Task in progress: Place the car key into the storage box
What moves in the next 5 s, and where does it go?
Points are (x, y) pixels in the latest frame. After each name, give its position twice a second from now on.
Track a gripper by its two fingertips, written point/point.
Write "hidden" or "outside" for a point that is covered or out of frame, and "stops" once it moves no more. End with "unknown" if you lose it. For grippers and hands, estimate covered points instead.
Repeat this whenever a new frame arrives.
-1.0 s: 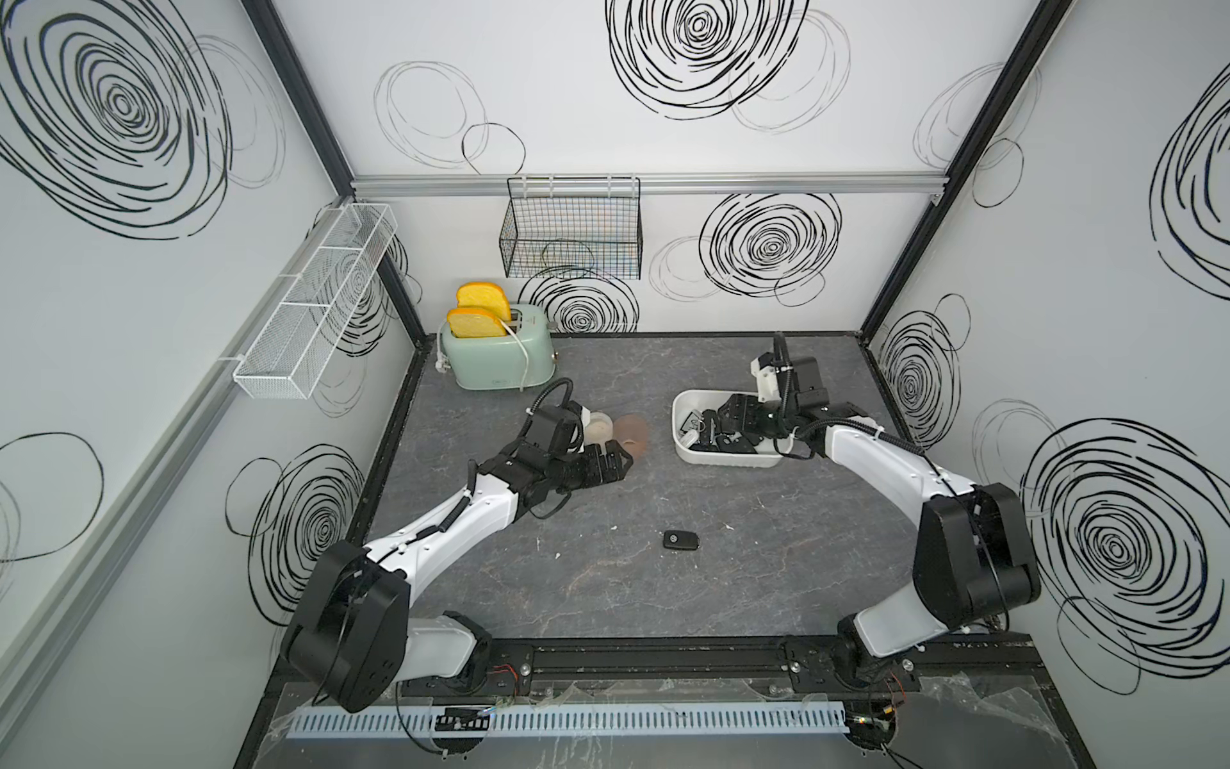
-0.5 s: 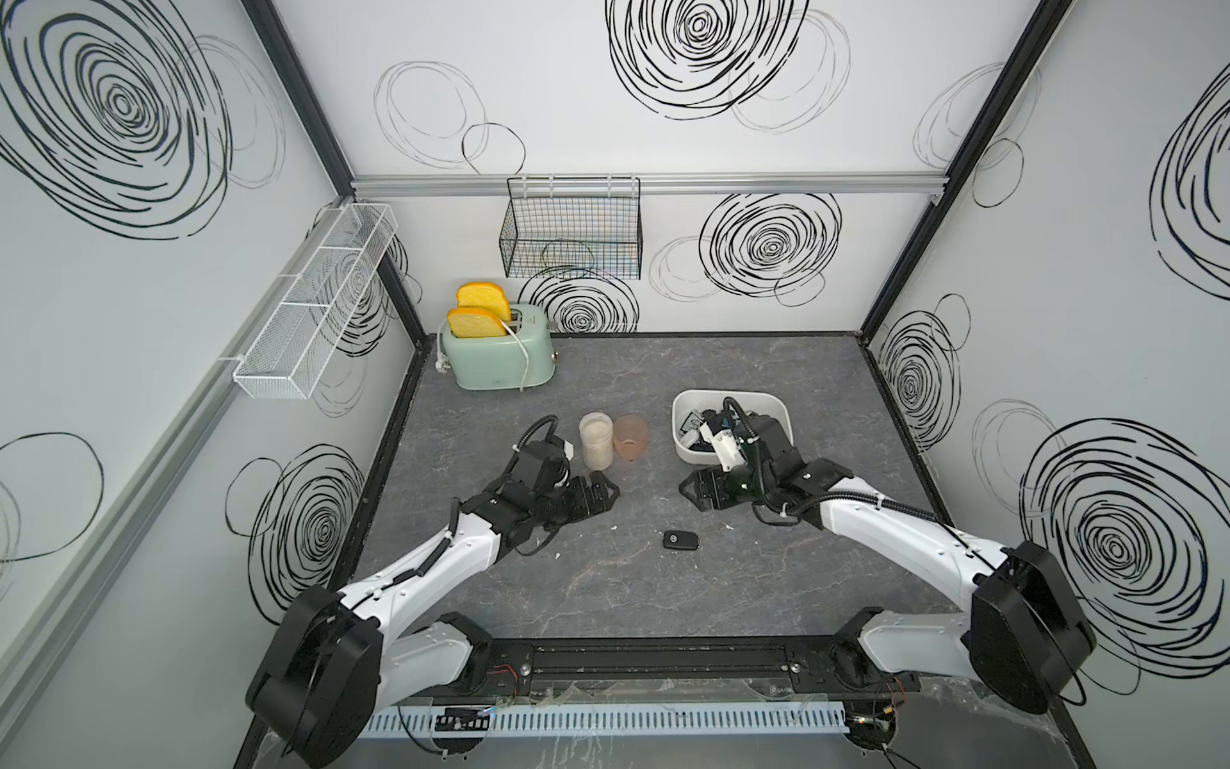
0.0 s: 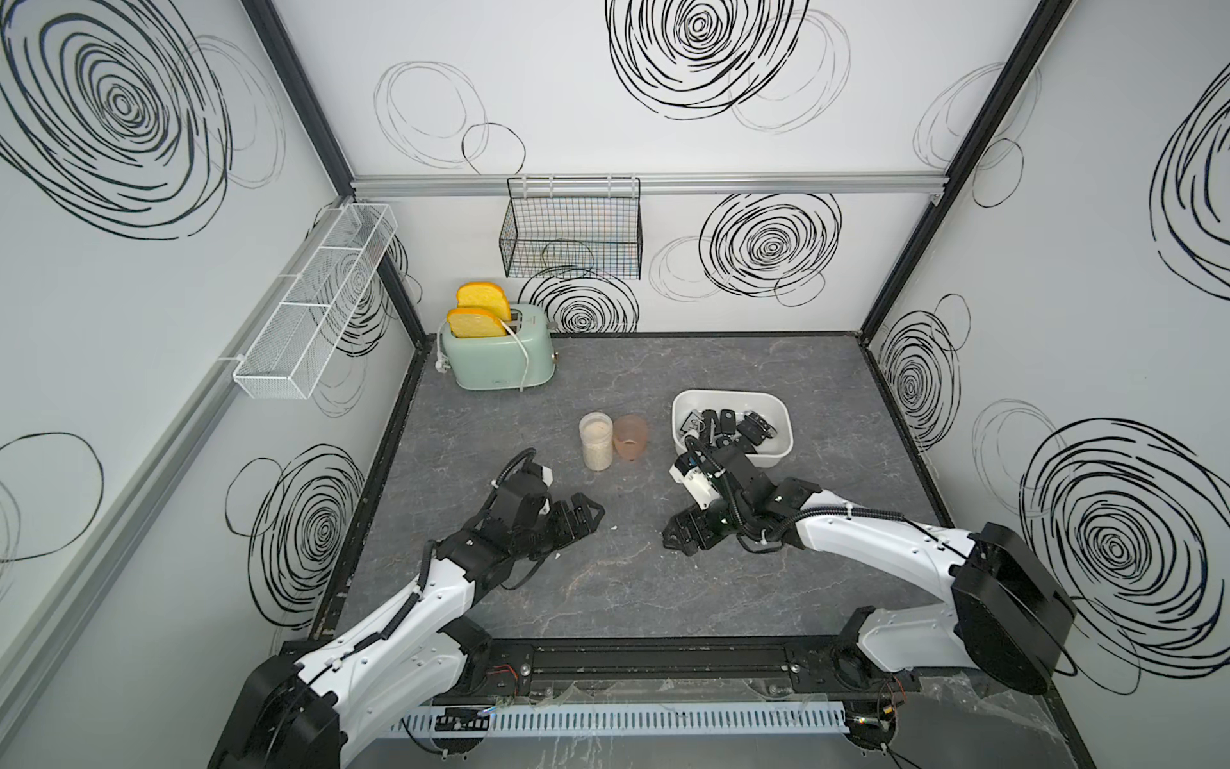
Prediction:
black car key: (680, 540) (680, 540) (680, 540) (680, 540) (691, 511) (725, 459) (745, 429) stops
left gripper: (600, 517)/(586, 500) (599, 522)/(586, 503) (602, 523)/(588, 503) (602, 521)/(588, 502) (615, 503)/(603, 485) (638, 474)/(628, 454) (652, 456)/(643, 436) (646, 456)/(639, 436) (634, 454)/(627, 435) (587, 447)/(577, 427) (530, 443)/(512, 423)
right gripper: (667, 544)/(667, 527) (673, 552)/(671, 532) (675, 551)/(675, 531) (676, 549)/(676, 532) (687, 519)/(687, 504) (721, 466)/(721, 451) (741, 436)/(741, 421) (740, 429)/(740, 414) (745, 426)/(745, 405) (777, 424)/(779, 403) (795, 463)/(803, 441)

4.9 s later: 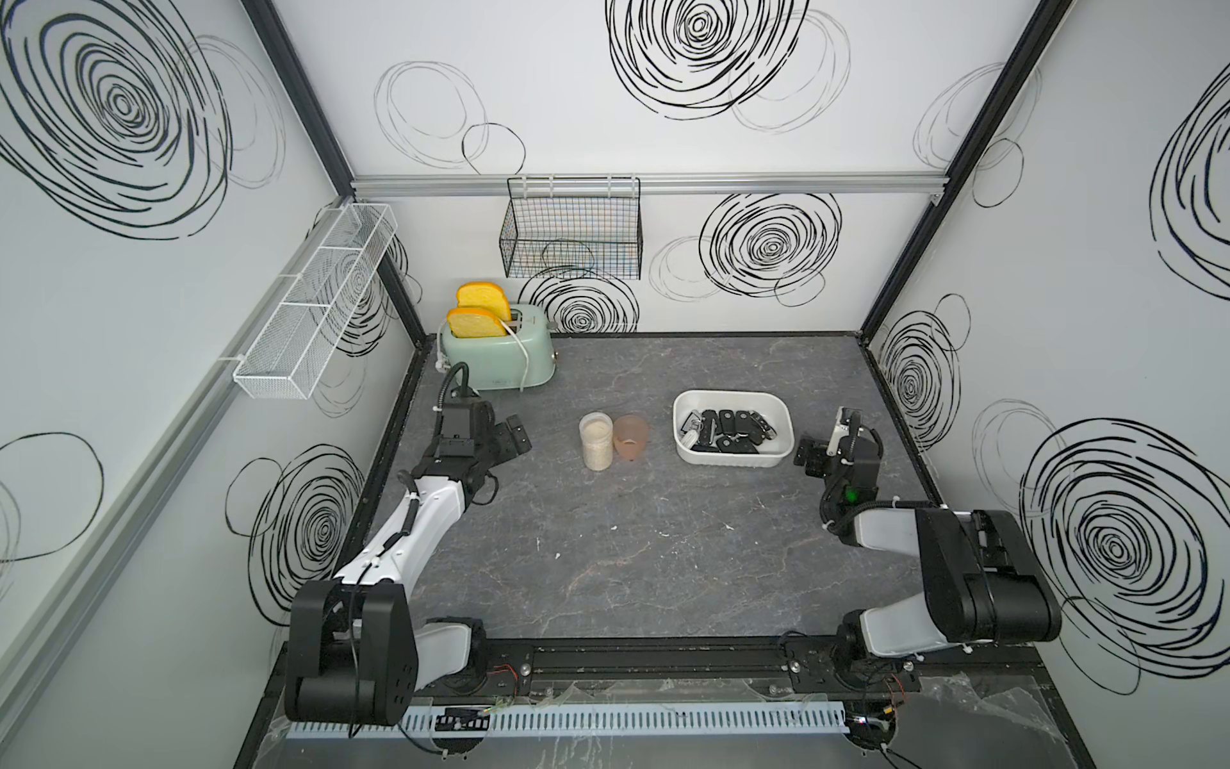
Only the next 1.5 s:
left gripper: (530, 444)/(517, 421) (527, 439)/(494, 429) (525, 434)/(480, 432) (525, 431)/(480, 429)

